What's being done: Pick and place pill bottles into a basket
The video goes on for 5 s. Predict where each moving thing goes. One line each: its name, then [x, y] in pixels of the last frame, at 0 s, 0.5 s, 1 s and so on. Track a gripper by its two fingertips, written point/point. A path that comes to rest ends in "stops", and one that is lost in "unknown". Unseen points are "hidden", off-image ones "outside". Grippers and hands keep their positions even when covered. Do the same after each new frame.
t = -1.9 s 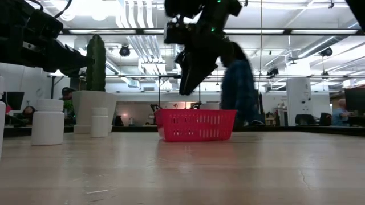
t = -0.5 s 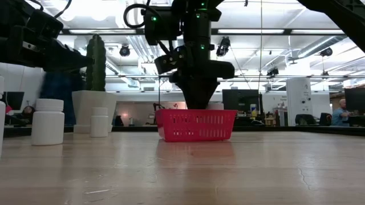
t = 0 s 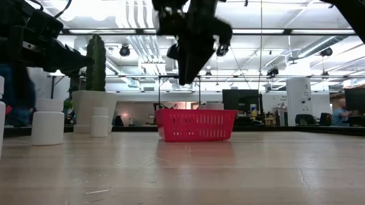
robot's right gripper: [189, 81]/[184, 83] [225, 30]/[213, 38] [296, 8]/[274, 22] outside/[338, 34] outside outside outside outside outside outside outside

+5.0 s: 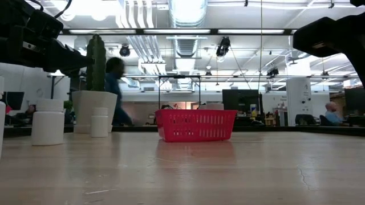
white pill bottle: hidden hidden [302, 92] [246, 74] [209, 62] [196, 65] [190, 81] [190, 100] [191, 112] [192, 118] [193, 119]
robot's right gripper: outside outside [308, 74]/[286, 79] [238, 52]/[227, 56] [208, 53]/[203, 56] [204, 61]/[199, 64] [190, 76]/[185, 78] [190, 92]/[186, 93] [193, 105]/[188, 105] [195, 108]/[190, 108] [196, 109]/[190, 108]

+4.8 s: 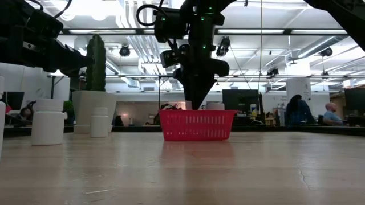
robot's left gripper: [92, 65]/[92, 65] [92, 65]/[92, 65] [92, 65]/[92, 65] [92, 65]/[92, 65] [92, 65]/[92, 65] [92, 65]/[92, 65] [92, 64]/[92, 64] [93, 59]/[93, 59] [96, 42]/[96, 42] [96, 37]/[96, 37] [96, 37]/[96, 37]
robot's right gripper: [195, 109]/[190, 108] [196, 109]/[191, 108] [198, 104]/[192, 104] [196, 76]/[192, 77] [209, 30]/[204, 36] [231, 16]/[224, 24] outside/[240, 4] outside outside outside [311, 1]/[311, 1]

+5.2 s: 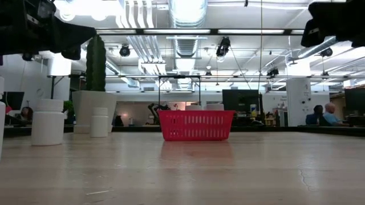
robot's left gripper: [96, 35]/[96, 35] [98, 35]/[98, 34] [102, 29]/[98, 25] [108, 12]/[100, 5] outside [147, 6]/[139, 1] [142, 20]/[137, 14] [133, 28]/[127, 20] [128, 24]/[109, 2] outside [65, 8]/outside
robot's right gripper: [308, 9]/[308, 9] [297, 47]/[297, 47] [296, 50]/[296, 50] stops

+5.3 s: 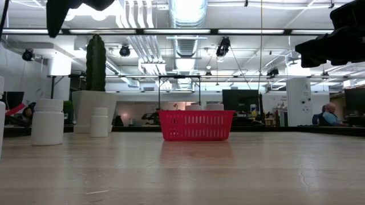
white pill bottle: [0, 118] [0, 118] [0, 118] [0, 118] [0, 118] [0, 118] [0, 118] [0, 116] hidden [95, 101] [150, 82]
robot's left gripper: [63, 23]/outside [52, 33]/outside [47, 56]/outside [38, 83]/outside [37, 91]/outside [35, 99]/outside [25, 98]/outside [7, 91]/outside [39, 89]/outside [122, 83]/[107, 79] [167, 69]/[162, 65]

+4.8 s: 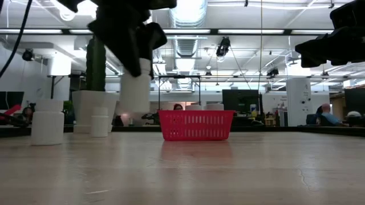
white pill bottle: [136, 87] [171, 74] [190, 78] [196, 84] [196, 95] [195, 98] [194, 100] [193, 102] [197, 102] [196, 109] [193, 118]
robot's left gripper: [154, 72]/[146, 68] [180, 64]/[178, 61] [196, 69]/[196, 67] [201, 70]/[202, 70] [200, 84]/[201, 84] [201, 86]/[201, 87] [200, 88]/[201, 89] [201, 88]/[201, 89] [207, 85]/[208, 86] [205, 97]/[206, 99] [203, 102]/[204, 104]

